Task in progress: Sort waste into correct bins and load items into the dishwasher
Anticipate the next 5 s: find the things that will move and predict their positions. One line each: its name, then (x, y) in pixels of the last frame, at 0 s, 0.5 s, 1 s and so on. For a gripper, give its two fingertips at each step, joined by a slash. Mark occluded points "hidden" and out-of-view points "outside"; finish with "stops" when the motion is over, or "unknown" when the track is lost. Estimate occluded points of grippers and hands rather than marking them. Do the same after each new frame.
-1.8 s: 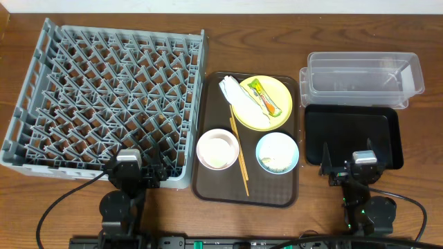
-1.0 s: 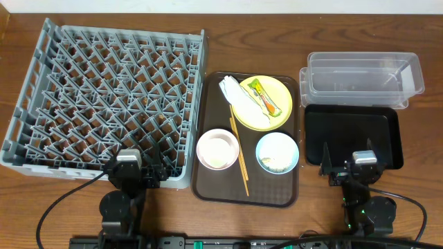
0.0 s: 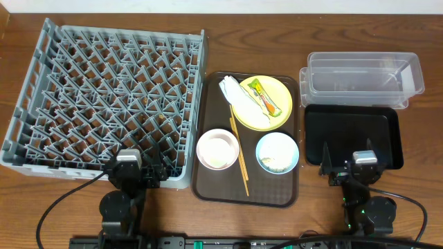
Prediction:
white napkin: (244, 102) (244, 102) (244, 102) (244, 102) (244, 102) (244, 102) (244, 102) (243, 101) (249, 79) (336, 73) hidden
robot's right gripper: (326, 143)/(366, 140) (326, 143)/(365, 142) (329, 134)/(368, 134) (325, 120)/(364, 119) (315, 113)/(348, 112) (277, 89)/(303, 81) (239, 98)/(256, 89) (242, 109)/(254, 103) (255, 93)/(255, 93) (347, 72)/(347, 72) (335, 37)/(354, 56)

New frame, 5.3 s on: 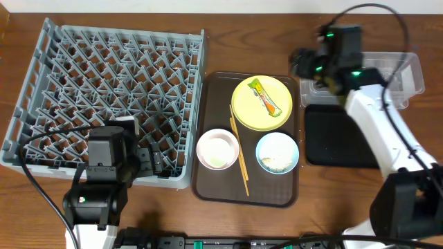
green and orange snack wrapper: (265, 98) (265, 98) (269, 94) (335, 78) (337, 85) (334, 88) stops
light blue bowl: (277, 153) (277, 153) (277, 153) (277, 153) (277, 153) (277, 153) (277, 153) (277, 153) (278, 150) (293, 138) (318, 124)
rice food scraps: (277, 156) (277, 156) (277, 156) (277, 156) (277, 156) (277, 156) hidden hidden hidden hidden (319, 129)
robot's right gripper: (289, 59)/(310, 63) (254, 99)/(273, 94) (269, 92)/(269, 92) (345, 61)/(347, 63) (321, 54)/(338, 63) (264, 132)/(281, 127) (253, 162)/(262, 158) (254, 163)/(262, 160) (260, 161)/(260, 161) (267, 134)/(267, 134) (304, 116)/(304, 116)

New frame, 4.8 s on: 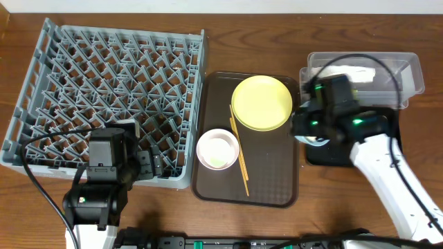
light blue bowl: (315, 124) (323, 124) (324, 126) (330, 123) (354, 120) (367, 121) (368, 121) (356, 120) (334, 125) (322, 112) (295, 96)
rice food scraps: (315, 128) (325, 130) (330, 133) (333, 140) (342, 138) (348, 136) stops
robot's right gripper: (293, 120)/(293, 120) (310, 117)/(310, 117) (321, 115)/(321, 115) (331, 111)/(331, 111) (362, 107)/(362, 107) (382, 111)/(382, 111) (380, 112)/(380, 112) (364, 108)/(364, 108) (337, 113)/(337, 113) (313, 110)/(313, 110) (278, 99)/(278, 99)

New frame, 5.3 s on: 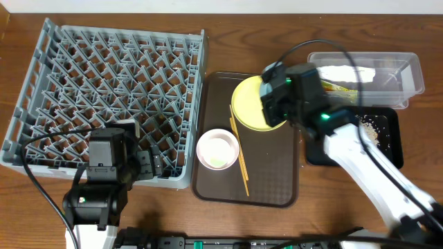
light blue bowl: (280, 86) (264, 105) (263, 107) hidden hidden (263, 107) stops
white cup: (217, 150) (217, 150) (217, 150) (223, 145) (228, 141) (230, 108) (221, 106) (216, 118) (211, 125) (209, 125) (199, 117)
robot's left gripper: (125, 150)/(158, 148) (125, 150)/(158, 148) (125, 150)/(158, 148) (125, 150)/(158, 148) (126, 150)/(159, 147) (166, 120)/(193, 128) (198, 106)/(212, 131) (206, 111)/(213, 144) (208, 113)/(214, 146) (211, 116)/(215, 143) (206, 109)/(214, 133)
robot's right gripper: (262, 99)/(262, 99) (247, 116)/(249, 114) (232, 109)/(243, 102) (221, 145)/(228, 140) (231, 145)/(231, 145) (248, 93)/(248, 93) (230, 100)/(230, 100) (221, 114)/(221, 114) (215, 119)/(215, 119) (214, 120)/(214, 120) (220, 117)/(223, 114)

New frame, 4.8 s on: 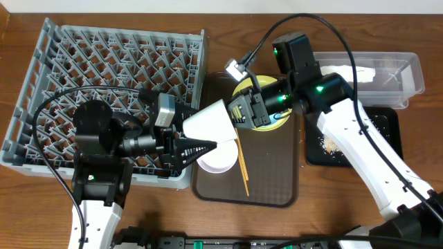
white cup: (210, 124) (183, 107) (146, 118) (131, 126) hidden (130, 136) stops
pale pink bowl: (217, 152) (217, 152) (217, 152) (217, 152) (217, 152) (217, 152) (217, 152) (217, 152) (217, 152) (215, 134) (196, 115)
robot's left gripper: (211, 115)/(215, 143) (173, 109)/(192, 117) (121, 129)/(147, 126) (121, 138)/(145, 134) (115, 140)/(148, 134) (148, 115)/(183, 117) (214, 130)/(243, 144) (229, 158)/(247, 169) (238, 164)/(239, 165) (246, 146)/(247, 147) (203, 97)/(204, 97)
robot's right gripper: (214, 122)/(214, 120) (252, 99)/(262, 98) (283, 111)/(295, 111) (288, 111)/(300, 109) (287, 111)/(301, 110) (300, 110)/(330, 113) (311, 103)/(347, 114) stops

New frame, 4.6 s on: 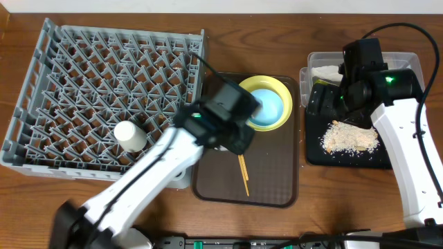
light blue bowl: (263, 107) (263, 107) (263, 107) (263, 107) (263, 107) (263, 107) (263, 107) (263, 107) (263, 107) hidden (249, 106)
pale pink bowl: (215, 129) (191, 111) (168, 93) (159, 97) (155, 100) (156, 104) stops
robot's left gripper: (246, 135)/(247, 136) (194, 93)/(195, 93) (170, 85)/(170, 85) (155, 86)/(155, 86) (137, 97)/(143, 88) (124, 95)/(134, 83) (151, 81)/(177, 79) (223, 59)/(253, 68) (265, 104)/(289, 119) (259, 115)/(267, 120) (261, 121)/(263, 123)
robot's right gripper: (311, 106)/(347, 117) (311, 107)/(348, 117) (311, 108)/(348, 118) (311, 108)/(348, 119) (311, 109)/(348, 120) (311, 109)/(348, 120) (320, 112)/(359, 122) (366, 116)/(404, 136) (369, 117)/(407, 139) stops

